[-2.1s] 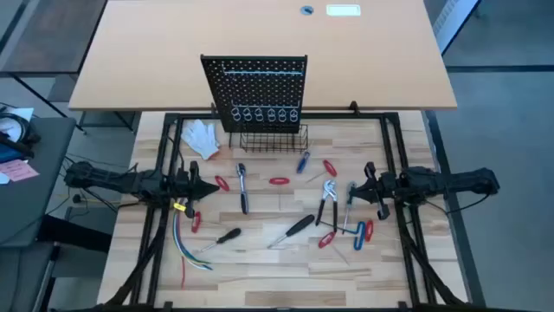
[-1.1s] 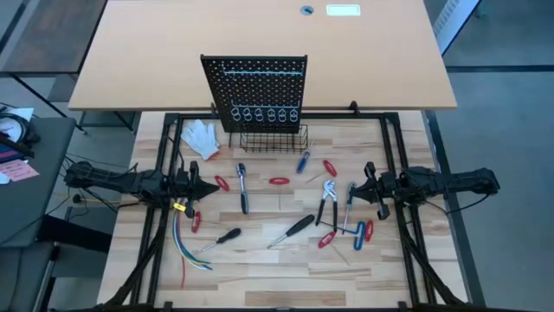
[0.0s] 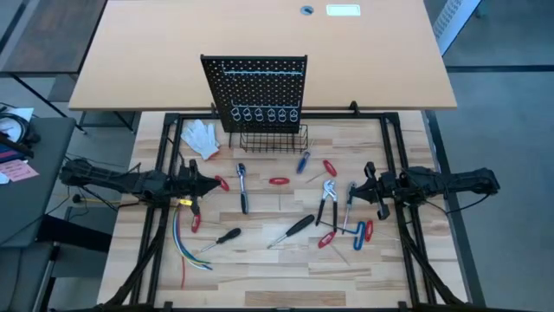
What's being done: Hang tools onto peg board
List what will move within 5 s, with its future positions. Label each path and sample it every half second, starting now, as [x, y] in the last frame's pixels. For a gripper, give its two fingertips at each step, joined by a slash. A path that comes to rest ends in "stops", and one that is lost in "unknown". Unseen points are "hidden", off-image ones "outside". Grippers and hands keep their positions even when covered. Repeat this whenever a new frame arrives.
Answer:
ratchet wrench: [242, 188] [242, 188] hidden hidden hidden [271, 141] stops
robot's left gripper: [222, 183]/[222, 184] [227, 179]/[234, 185] [241, 182]/[249, 188] [237, 194]/[240, 196] [257, 178]/[258, 179] [272, 138]/[272, 139] [275, 135]/[275, 137] [274, 133]/[274, 141] [272, 143]/[273, 152] [267, 171]/[269, 180] [267, 177]/[269, 186]

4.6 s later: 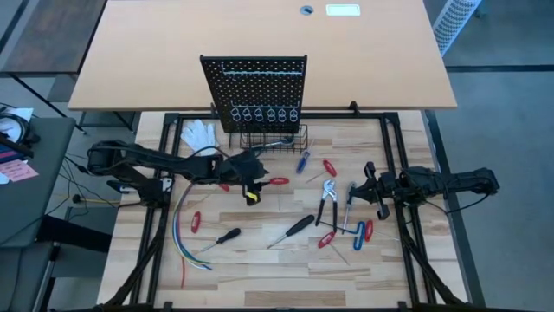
black-handled pliers: [327, 205] [327, 205] [327, 205] [327, 205] [327, 205] [327, 205] [324, 203] [318, 200] [312, 197] [304, 194] [296, 190]
large black screwdriver: [292, 231] [292, 231] [292, 231] [292, 231] [292, 231] [292, 231] [292, 231] [292, 231] [287, 232] [277, 237] [266, 242]
robot's left gripper: [269, 173]/[271, 182] [267, 176]/[269, 185] [265, 180]/[268, 188] [264, 186]/[266, 194] [270, 168]/[274, 175] [296, 185]/[300, 194] [323, 191]/[328, 202] [316, 194]/[320, 201] [303, 189]/[303, 189] [285, 185]/[285, 185] [283, 185]/[283, 185]

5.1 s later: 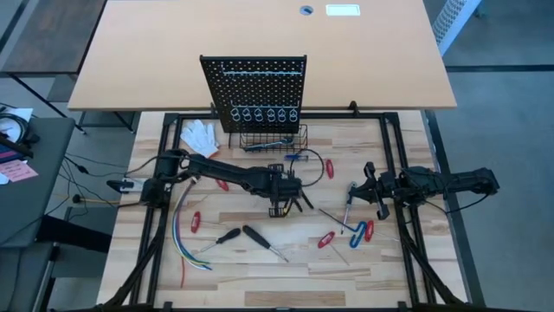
black-handled pliers: [294, 190] [294, 188] [294, 185] [288, 195] [282, 202] [278, 202] [276, 201] [276, 202] [272, 206] [277, 205] [274, 188]
large black screwdriver: [264, 243] [260, 252] [256, 261] [258, 257] [259, 252] [261, 246] [261, 246] [259, 252] [257, 259] [257, 259] [259, 252]
robot's left gripper: [282, 190]/[282, 191] [284, 184]/[283, 191] [300, 186]/[298, 191] [306, 194]/[305, 197] [278, 214]/[278, 214] [269, 203]/[271, 206] [266, 197]/[279, 208] [266, 201]/[275, 211] [264, 209]/[271, 216] [272, 207]/[278, 216] [271, 183]/[273, 193]

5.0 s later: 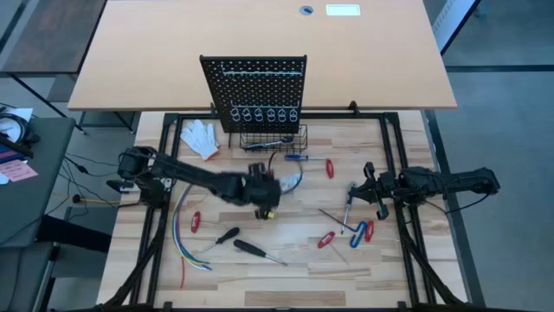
black-handled pliers: [274, 188] [274, 152] [268, 142] [267, 146] stops
robot's left gripper: [271, 183]/[273, 193] [271, 146]/[270, 157] [266, 133]/[265, 144] [265, 128]/[264, 142] [259, 153]/[262, 167] [265, 182]/[270, 194] [268, 183]/[273, 196] [267, 194]/[270, 207] [264, 191]/[268, 204] [263, 186]/[268, 199] [258, 187]/[264, 200]
robot's right gripper: [349, 195]/[349, 193] [349, 195]/[349, 194] [349, 195]/[349, 194] [349, 195]/[349, 194] [349, 195]/[349, 194] [349, 195]/[349, 194] [349, 195]/[349, 194] [355, 188]/[355, 187] [370, 171]/[370, 170] [337, 170]/[337, 169] [337, 193]/[343, 188]

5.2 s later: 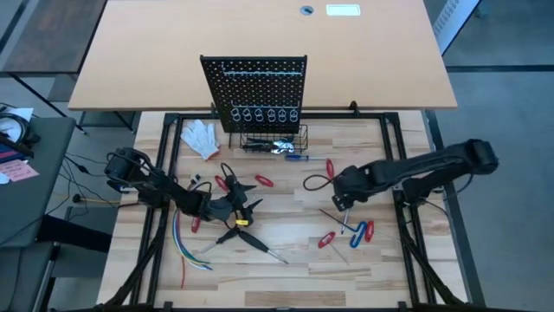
gray-handled screwdriver: [349, 205] [349, 205] [350, 204] [337, 173] [314, 122] [290, 71] [290, 68] [289, 66] [290, 65] [292, 68] [293, 68]
blue T-handle hex key: [348, 228] [348, 228] [358, 225] [364, 223] stops
red T-handle hex key: [375, 232] [375, 232] [385, 237] [391, 240] stops
robot's left gripper: [257, 187]/[263, 199] [257, 188]/[262, 200] [257, 193]/[262, 206] [257, 197]/[262, 210] stops
robot's right gripper: [344, 200]/[356, 194] [347, 198]/[360, 192] [342, 194]/[349, 191] [326, 186]/[329, 185] [296, 128]/[299, 126] [287, 69]/[291, 66] [291, 51]/[295, 48] [285, 58]/[290, 54] [285, 64]/[292, 58] [285, 66]/[296, 55] [302, 79]/[312, 66]

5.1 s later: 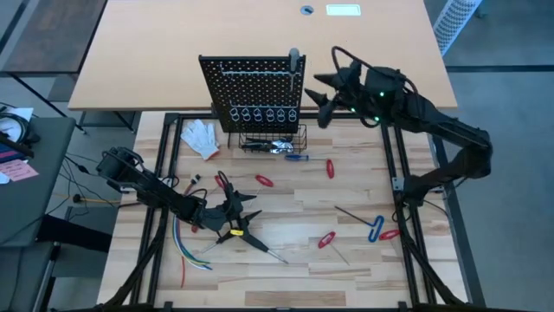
blue screwdriver: [303, 158] [303, 158] [303, 158] [303, 158] [303, 158] [303, 158] [303, 158] [303, 158] [302, 164] [289, 162] [271, 146]
robot's right gripper: [306, 87]/[315, 74] [297, 64]/[298, 61] [297, 56]/[298, 55] [311, 103]/[311, 103] [346, 196]/[346, 194] [326, 213]/[330, 202] [321, 163]/[324, 155] [317, 165]/[319, 159] [320, 172]/[320, 171] [303, 176]/[303, 176] [279, 138]/[279, 138]

